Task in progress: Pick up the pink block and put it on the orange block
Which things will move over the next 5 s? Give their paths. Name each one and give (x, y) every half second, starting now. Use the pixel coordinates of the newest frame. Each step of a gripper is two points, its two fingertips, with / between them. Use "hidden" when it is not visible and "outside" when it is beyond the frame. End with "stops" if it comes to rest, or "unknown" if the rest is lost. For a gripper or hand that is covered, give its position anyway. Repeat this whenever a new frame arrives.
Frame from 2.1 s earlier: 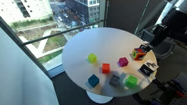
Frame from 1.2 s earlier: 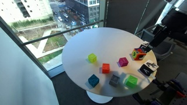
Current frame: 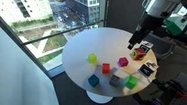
gripper: (138, 43)/(130, 49) (135, 43)/(126, 48) (135, 48)/(126, 54) (133, 50)/(125, 55) (133, 51)/(125, 56) (132, 53)/(124, 57) (130, 55)/(122, 59) (130, 56)/(121, 60) (129, 58)/(121, 61) (127, 59)/(121, 62) (126, 59)/(120, 61)

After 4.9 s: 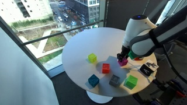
pink block: (123, 62) (122, 60) (120, 59) (117, 60) (116, 62) (114, 64) (113, 64) (113, 65) (113, 65) (112, 64) (110, 64)
gripper: (126, 59)/(121, 61) (125, 57)/(120, 59) (123, 56)/(118, 59) (120, 56)/(115, 60) (118, 58)/(114, 62) (117, 60)/(112, 64) (115, 60)/(111, 64) (115, 60)/(111, 64) (115, 60)/(111, 65) (114, 60)/(110, 64) (112, 60)/(108, 64)

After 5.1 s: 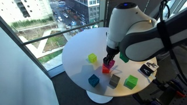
gripper: (112, 60)/(107, 64) (110, 59)/(107, 64) (110, 60)/(106, 65) (110, 57)/(104, 65) (109, 56)/(102, 63) (111, 52)/(102, 58) (115, 48)/(106, 54) (123, 45)/(113, 51) (133, 45)/(122, 50) (138, 44)/(128, 49) (145, 39)/(134, 44)

